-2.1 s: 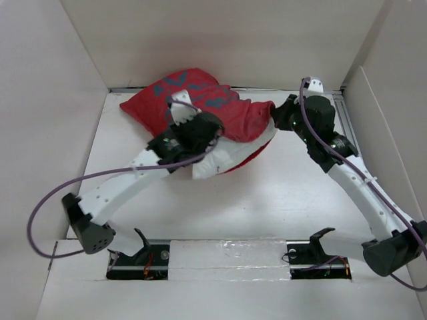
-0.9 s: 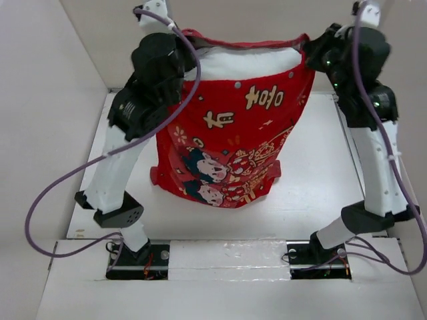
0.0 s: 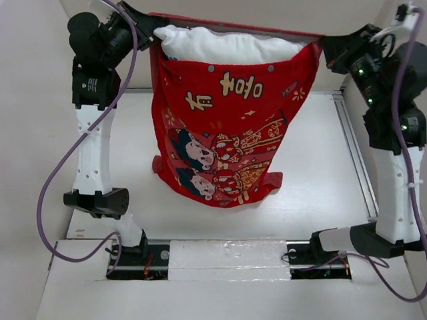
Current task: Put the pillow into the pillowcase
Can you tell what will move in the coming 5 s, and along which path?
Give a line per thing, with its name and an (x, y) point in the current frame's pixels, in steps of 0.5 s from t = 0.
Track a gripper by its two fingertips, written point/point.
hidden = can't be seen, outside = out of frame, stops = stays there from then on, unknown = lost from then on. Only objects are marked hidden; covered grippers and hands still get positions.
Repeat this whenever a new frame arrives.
red printed pillowcase: (227, 110) (222, 91) (216, 108) (196, 131) (179, 141) (208, 150) (208, 140) (203, 132) (195, 130) stops
white pillow: (225, 109) (220, 93) (212, 110) (192, 132) (161, 132) hidden hidden hidden (196, 130) stops
robot's left gripper: (163, 18)/(164, 17) (146, 9)/(146, 9) (146, 12)/(145, 12) (131, 28)/(131, 29) (201, 24)/(201, 23) (258, 99)/(275, 96) (195, 143)/(217, 135) (190, 103)/(213, 95) (253, 133)/(280, 138) (241, 126)/(265, 130) (248, 125)/(250, 126)
robot's right gripper: (326, 34)/(326, 34) (316, 26)/(316, 26) (363, 37)/(363, 37) (413, 54)/(413, 54) (302, 82)/(302, 82) (305, 101)/(326, 108) (274, 123)/(291, 131) (239, 150)/(253, 153) (287, 138)/(300, 149) (290, 141)/(301, 151) (281, 143)/(291, 152)

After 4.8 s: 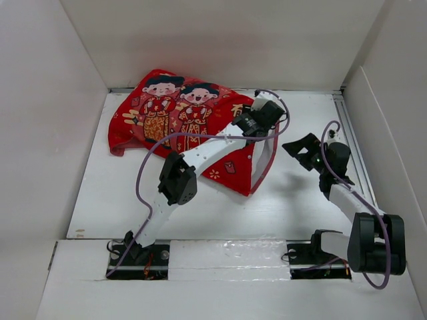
red printed pillowcase: (194, 130) (194, 130) (195, 127) (199, 132) (178, 158) (185, 170) (186, 173) (188, 173) (190, 173) stops
robot's left gripper: (244, 125)/(255, 127) (256, 122)/(258, 123) (275, 113)/(277, 113) (285, 109)/(287, 109) (286, 128)/(287, 128) (299, 135)/(300, 135) (286, 117)/(288, 117) (286, 130)/(288, 130) (279, 110)/(301, 110) (228, 85)/(257, 79) (200, 146)/(225, 141)
robot's right gripper: (283, 144)/(294, 154) (270, 141)/(277, 148) (245, 127)/(245, 127) (238, 107)/(238, 107) (227, 142)/(227, 142) (233, 143)/(233, 143) (242, 145)/(244, 156) (280, 136)/(285, 144) (298, 118)/(313, 125) (263, 132)/(274, 137) (255, 127)/(255, 127)

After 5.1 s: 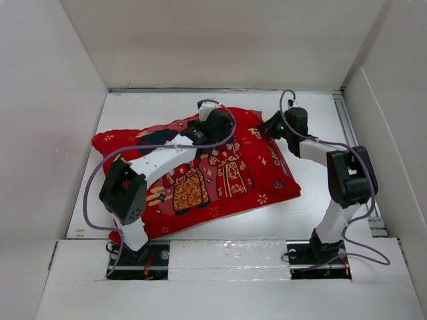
red printed pillowcase: (193, 172) (177, 164) (168, 165) (168, 165) (168, 165) (171, 165) (180, 164) (181, 163) (181, 162) (182, 161) (190, 157)
robot's left gripper: (201, 140)/(226, 136) (207, 95)/(231, 94) (194, 127)/(222, 126) (176, 131)/(204, 127) (178, 134)/(207, 131) (181, 135)/(209, 132) (186, 136)/(214, 134) (196, 149)/(222, 149) (198, 152)/(224, 152) (137, 140)/(158, 122) (117, 144)/(130, 125)
robot's right gripper: (259, 126)/(259, 126) (238, 154)/(238, 154) (256, 122)/(267, 131) (251, 136)/(261, 145) (248, 139)/(251, 142) (261, 130)/(261, 130) (278, 114)/(278, 114) (275, 120)/(277, 122) (278, 105)/(293, 118) (215, 152)/(238, 154) (185, 183)/(207, 182)

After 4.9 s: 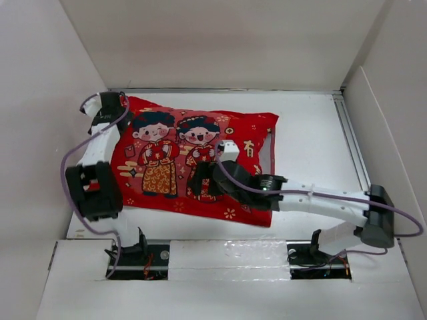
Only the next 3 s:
red printed pillowcase: (183, 161) (209, 145) (221, 134) (224, 131) stops
robot's left gripper: (113, 140)/(126, 120) (142, 134)/(157, 117) (159, 118)/(175, 102) (157, 114)/(175, 98) (108, 119)/(130, 97) (87, 162)/(114, 143) (89, 170)/(116, 152)
robot's right gripper: (189, 181)/(212, 179) (218, 154)/(239, 159) (230, 143)/(250, 149) (235, 136)/(256, 141) (268, 131)/(292, 135) (323, 144)/(345, 149) (339, 152)/(362, 158)

